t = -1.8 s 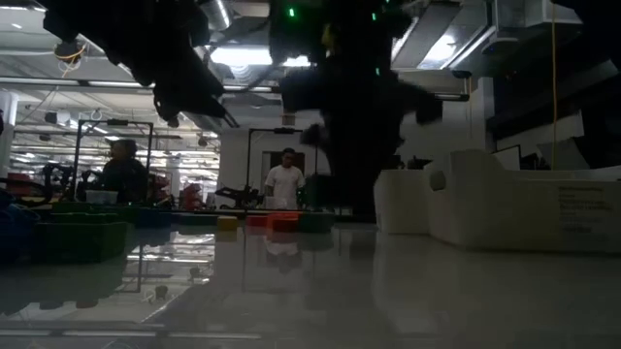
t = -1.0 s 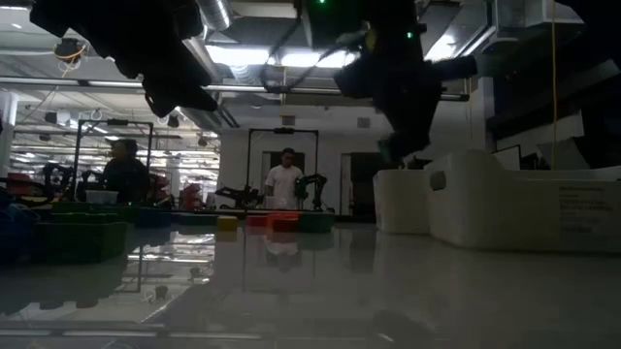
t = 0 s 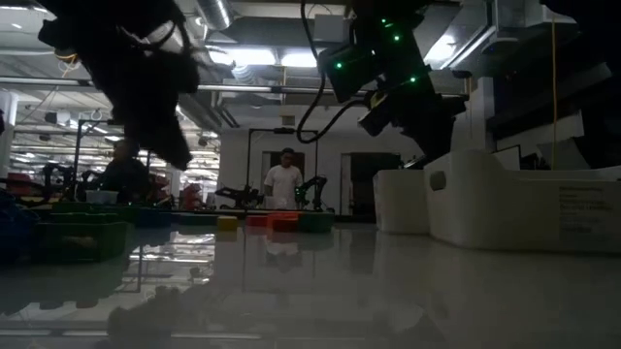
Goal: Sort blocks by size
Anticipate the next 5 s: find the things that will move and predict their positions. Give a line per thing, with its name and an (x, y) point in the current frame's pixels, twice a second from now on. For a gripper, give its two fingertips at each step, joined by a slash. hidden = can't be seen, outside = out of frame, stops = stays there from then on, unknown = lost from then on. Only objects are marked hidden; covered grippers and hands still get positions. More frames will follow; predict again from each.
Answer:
small dark blue block: (152, 217) (152, 217) (152, 217) (152, 217) (152, 217) (152, 217) (192, 192) (293, 128) (395, 88) (484, 131) hidden
robot's left gripper: (186, 168)/(189, 161) (175, 177)/(178, 172) (150, 188)/(155, 185) (157, 197)/(159, 199) (160, 199)/(152, 205) (160, 201)/(152, 207) (159, 223)/(148, 230) (259, 164)/(260, 158) (411, 90)/(417, 79) (473, 148)/(494, 138) (330, 127)/(329, 115)
robot's right gripper: (445, 166)/(440, 164) (431, 170)/(427, 166) (441, 165)/(432, 157) (433, 138)/(427, 133) (437, 131)/(430, 130) (435, 110)/(429, 112) (431, 65)/(420, 73) (437, 30)/(425, 36) (449, 24)/(435, 28) (468, 52)/(459, 52) (390, 31)/(385, 47)

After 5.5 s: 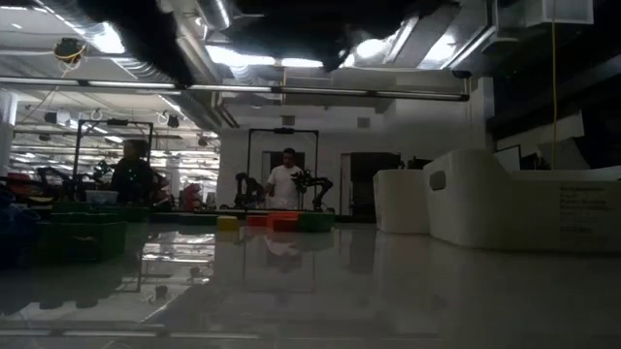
large green studded brick: (82, 238) (82, 238) (82, 238) (82, 238) (82, 238) (213, 178) (413, 104) (506, 122) hidden hidden hidden
robot's left gripper: (193, 84)/(185, 68) (149, 104)/(138, 90) (150, 103)/(137, 90) (150, 103)/(137, 90) (150, 103)/(137, 89) (134, 97)/(121, 77) (135, 89)/(121, 65) (111, 93)/(93, 62) (60, 83)/(5, 36) (8, 154)/outside outside
robot's right gripper: (225, 2)/(226, 41) (52, 101)/(94, 126) (41, 199)/(89, 197) (64, 220)/(106, 213) (60, 247)/(91, 238) (221, 172)/(223, 174) (427, 109)/(413, 111) (532, 143)/(512, 138) (558, 154)/(533, 148) (533, 137)/(510, 133) (528, 138)/(506, 135)

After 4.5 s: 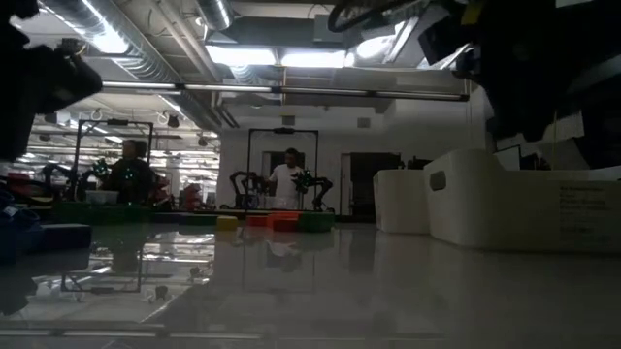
large blue studded brick: (16, 231) (16, 231) (16, 231) (20, 233) (28, 236) (36, 240) (166, 184) (378, 88) (468, 111) hidden hidden
robot's left gripper: (8, 154)/outside outside (16, 187)/outside (23, 230)/outside (51, 221)/outside (87, 229)/outside (104, 251)/(54, 262) (392, 94)/(397, 82) (481, 113)/(499, 101) (412, 111)/(425, 96) (259, 100)/(259, 80)
robot's right gripper: (533, 137)/(510, 133) (528, 138)/(506, 135) (528, 138)/(506, 135) (526, 139)/(505, 135) (524, 139)/(503, 135) (522, 139)/(502, 136) (534, 137)/(509, 133) (524, 92)/(500, 86) (489, 66)/(474, 63) (461, 55)/(445, 53) (364, 70)/(354, 66)

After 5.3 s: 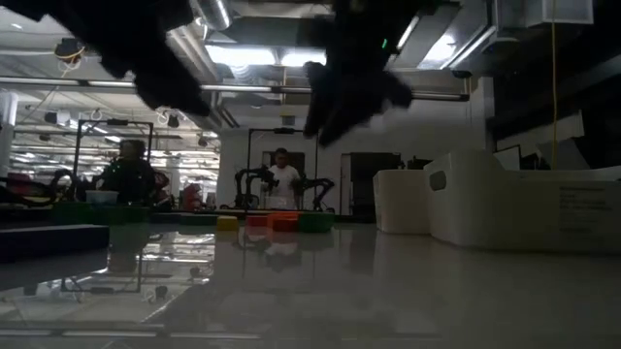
flat green block: (315, 222) (310, 220) (317, 221) (323, 222) (328, 181) (369, 151) (402, 148) hidden hidden hidden hidden
robot's left gripper: (207, 112)/(199, 93) (194, 126)/(183, 111) (193, 127)/(184, 111) (191, 128)/(183, 110) (102, 147)/(87, 105) outside outside outside outside outside outside
robot's right gripper: (317, 136)/(304, 127) (324, 216)/(310, 204) (322, 214)/(307, 202) (332, 231)/(317, 220) (333, 184)/(322, 180) (384, 141)/(372, 143) (419, 151)/(410, 147) (449, 170)/(436, 166) (451, 171)/(436, 167) (451, 171)/(436, 167) (450, 161)/(435, 158)

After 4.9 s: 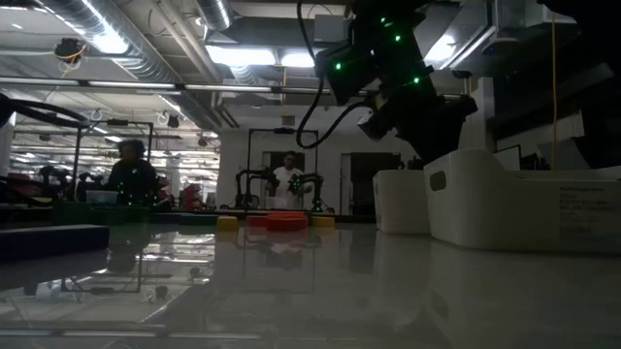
dark green rectangular block: hidden hidden hidden (329, 77) (387, 115) hidden hidden hidden hidden hidden hidden
robot's left gripper: outside outside (135, 162)/(145, 142) (336, 83)/(342, 70) (388, 123)/(397, 115) (382, 121)/(397, 108) (279, 111)/(285, 98) (183, 92)/(175, 62) (153, 87)/(136, 49) (135, 100)/(120, 63) (119, 95)/(110, 54)
robot's right gripper: (451, 169)/(436, 165) (440, 119)/(429, 119) (438, 91)/(428, 95) (441, 85)/(430, 92) (436, 85)/(426, 91) (412, 75)/(404, 86) (346, 43)/(333, 62) (225, 80)/(207, 79) (142, 104)/(123, 100) (69, 119)/(52, 113) (77, 208)/(63, 190)

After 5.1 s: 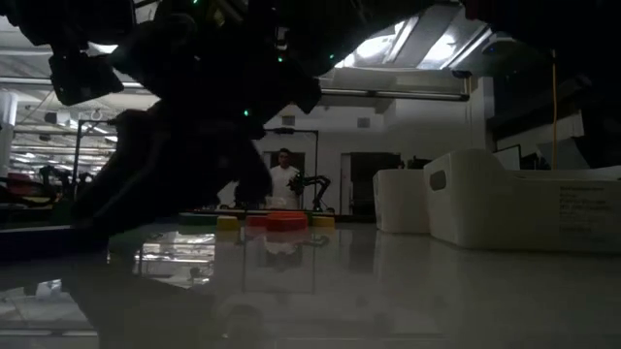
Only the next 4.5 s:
long dark blue bar: (52, 241) (52, 241) (47, 242) (155, 198) (297, 151) (385, 119) (434, 149) (447, 155) hidden hidden
robot's left gripper: (119, 89)/(110, 46) (118, 84)/(109, 41) (119, 84)/(109, 41) (120, 83)/(107, 42) (123, 84)/(105, 45) (125, 106)/(108, 72) (162, 138)/(160, 122) (206, 151)/(213, 140) (223, 187)/(237, 180) (218, 218)/(239, 209)
robot's right gripper: (81, 218)/(67, 200) (73, 248)/(56, 232) (61, 249)/(56, 245) (172, 176)/(165, 177) (334, 120)/(325, 120) (403, 103)/(398, 102) (446, 133)/(442, 132) (453, 139)/(447, 137) stops

